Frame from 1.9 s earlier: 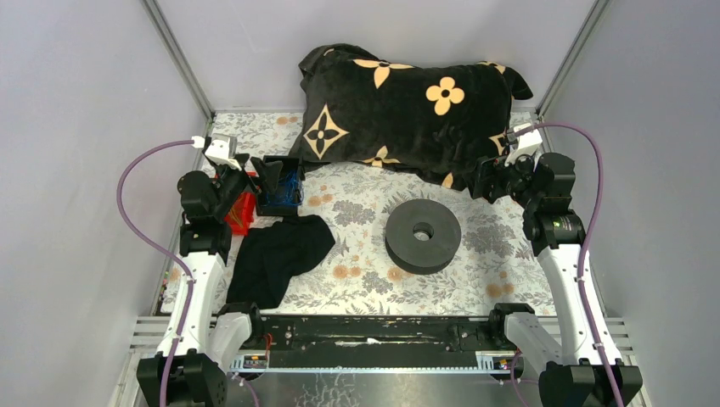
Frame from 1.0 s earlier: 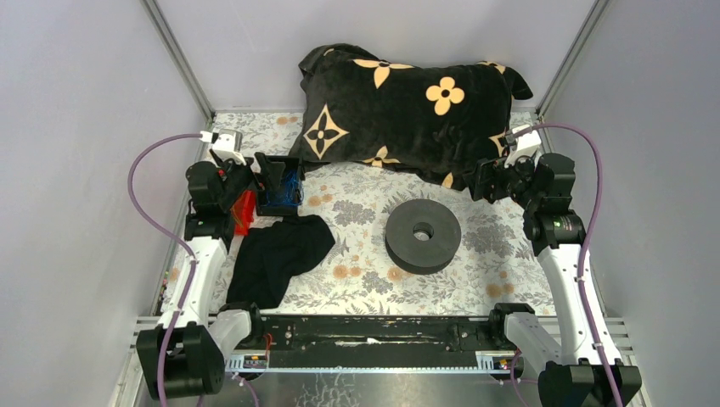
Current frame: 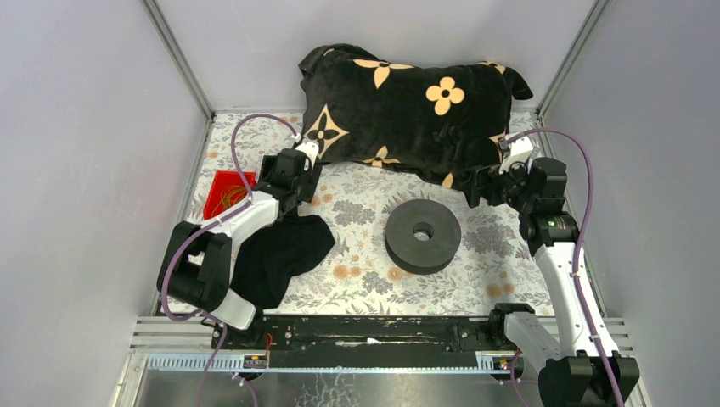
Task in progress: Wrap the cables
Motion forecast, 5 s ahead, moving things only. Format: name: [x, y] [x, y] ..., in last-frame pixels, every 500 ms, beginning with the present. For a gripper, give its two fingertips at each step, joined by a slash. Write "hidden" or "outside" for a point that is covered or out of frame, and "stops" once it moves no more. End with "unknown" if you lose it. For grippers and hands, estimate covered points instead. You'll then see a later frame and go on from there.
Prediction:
dark grey spool: [423, 236] [423, 236] [423, 236] [423, 236] [402, 258] stops
thin blue cable: hidden hidden [280, 189] [280, 189] [280, 189] [280, 189] [280, 189] [280, 189] [278, 186] [285, 108] [355, 127]
robot's left gripper: [285, 180]/[307, 187] [284, 180]/[296, 184] [268, 180]/[280, 182] [269, 181]/[287, 184] [272, 173]/[297, 178] [286, 167]/[303, 170] [274, 175]/[289, 178] [276, 186]/[290, 188] [282, 188]/[282, 188] [270, 101]/[270, 101] [351, 144]/[351, 144]
robot's right gripper: [462, 184]/[492, 175] [462, 185]/[491, 176] [431, 215]/[454, 197] [419, 236]/[437, 212] [398, 258]/[409, 229] [402, 238]/[417, 209] [411, 239]/[427, 211] [411, 242]/[427, 214] [411, 242]/[427, 214] [400, 195]/[420, 165] [393, 171]/[415, 140]

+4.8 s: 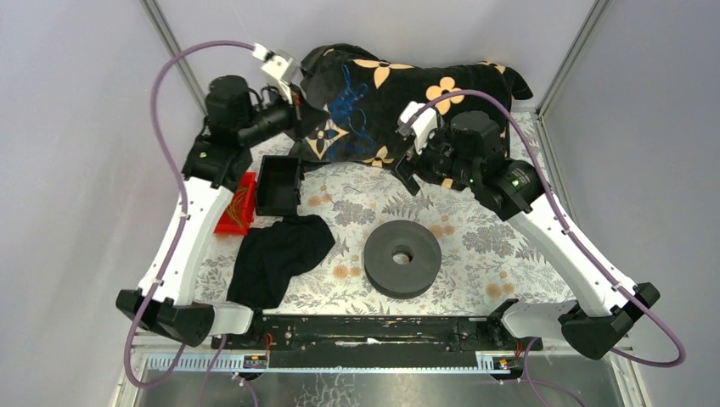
thin blue cable: [350, 110] [364, 160] [374, 188] [381, 177] [389, 171] [386, 178] [380, 181] [384, 174] [391, 173] [388, 185] [382, 193]
robot's left gripper: [329, 112]/[329, 112] [369, 171]/[369, 171] [375, 178]/[375, 178] [373, 183]/[373, 183] [360, 160]/[360, 160] [357, 155]/[357, 155] [363, 149]/[363, 149] [362, 144]/[362, 144] [318, 130]/[318, 130] [328, 181]/[334, 186] [330, 141]/[349, 164]
robot's right gripper: [393, 171]/[415, 140] [387, 187]/[406, 160] [389, 176]/[389, 176] [403, 172]/[403, 172] [452, 158]/[456, 154] [417, 179]/[439, 151] [388, 204]/[403, 183] [383, 186]/[385, 183] [411, 142]/[411, 142] [398, 172]/[398, 172] [385, 165]/[385, 165]

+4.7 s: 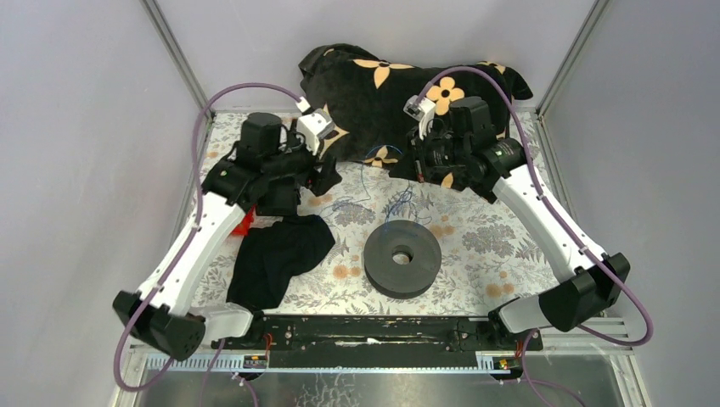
thin blue cable: [382, 193] [382, 192] [381, 190] [378, 189] [371, 191] [374, 184] [383, 165] [400, 162] [383, 173] [348, 193] [353, 206]
robot's left gripper: [322, 156]/[343, 177] [360, 162]/[368, 180] [384, 174]/[393, 194] [388, 182]/[388, 182] [375, 172]/[375, 172] [379, 166]/[379, 166] [353, 143]/[353, 143] [326, 132]/[326, 132] [320, 122]/[320, 122] [342, 134]/[342, 134] [353, 137]/[353, 137]
robot's right gripper: [390, 173]/[390, 173] [378, 158]/[378, 158] [368, 151]/[368, 151] [368, 156]/[368, 156] [386, 158]/[397, 151] [377, 203]/[379, 197] [423, 166]/[423, 166] [466, 162]/[467, 162] [463, 191]/[488, 177] [438, 213]/[456, 192] [385, 191]/[397, 175]

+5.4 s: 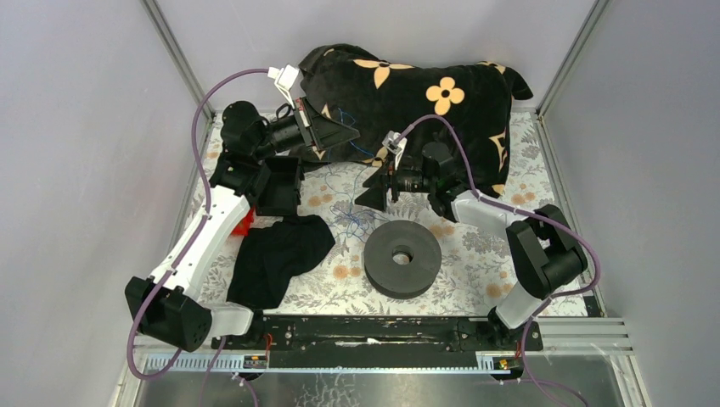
thin blue cable: [354, 198] [354, 198] [374, 182] [412, 170] [410, 157] [412, 154] [419, 164] [419, 155] [412, 132] [414, 130] [414, 136]
robot's left gripper: [360, 130]/[360, 130] [360, 129]/[360, 129] [326, 121]/[326, 121] [313, 126]/[313, 126] [295, 103]/[295, 103] [297, 109]/[297, 109] [314, 142]/[334, 158] [357, 180]/[364, 203] [387, 208]/[391, 231] [362, 184]/[375, 212] [338, 158]/[360, 182]
robot's right gripper: [355, 200]/[362, 185] [348, 195]/[349, 193] [402, 130]/[402, 130] [433, 138]/[433, 138] [430, 122]/[430, 122] [448, 113]/[448, 113] [433, 143]/[433, 143] [426, 111]/[426, 111] [426, 84]/[426, 84] [427, 84]/[427, 84] [420, 105]/[420, 105]

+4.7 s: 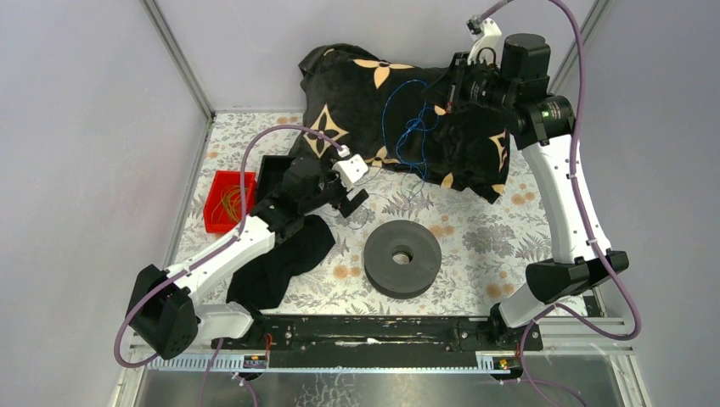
thin blue cable: [411, 134] [416, 138] [422, 142] [428, 146] [429, 147] [429, 147] [452, 142] [455, 149] [431, 170] [401, 194] [385, 197]
robot's left gripper: [348, 167]/[367, 194] [339, 157]/[361, 181] [381, 195]/[391, 216] [400, 188]/[408, 204] [394, 189]/[398, 206] [395, 197]/[395, 197] [356, 177]/[356, 177] [301, 196]/[301, 196] [323, 189]/[323, 212] [386, 151]/[393, 173] [403, 164]/[404, 166]
robot's right gripper: [423, 93]/[423, 93] [421, 107]/[421, 107] [435, 106]/[435, 106] [440, 105]/[440, 105] [439, 109]/[439, 109] [441, 109]/[441, 109] [477, 106]/[477, 106] [501, 95]/[501, 95] [446, 140]/[446, 140] [415, 157]/[415, 157] [403, 166]/[403, 166]

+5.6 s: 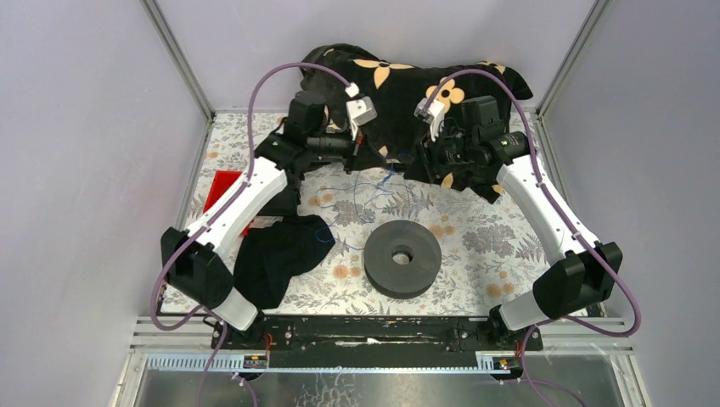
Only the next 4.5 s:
thin blue cable: [375, 193] [368, 195] [382, 184] [396, 161] [384, 156] [374, 152] [374, 154] [370, 167] [356, 196] [359, 196]
robot's left gripper: [388, 162]/[388, 162] [382, 166]/[382, 166] [377, 172]/[377, 172] [344, 160]/[344, 160] [320, 144]/[320, 144] [288, 123]/[288, 123] [284, 118]/[284, 118] [294, 120]/[294, 120] [356, 144]/[356, 144] [371, 146]/[371, 146]
robot's right gripper: [404, 176]/[412, 165] [403, 179]/[416, 164] [410, 161]/[410, 161] [488, 144]/[490, 144] [523, 146]/[532, 144] [544, 148]/[557, 144] [547, 149]/[570, 141] [531, 170]/[559, 157] [461, 195]/[479, 179] [408, 199]/[415, 184]

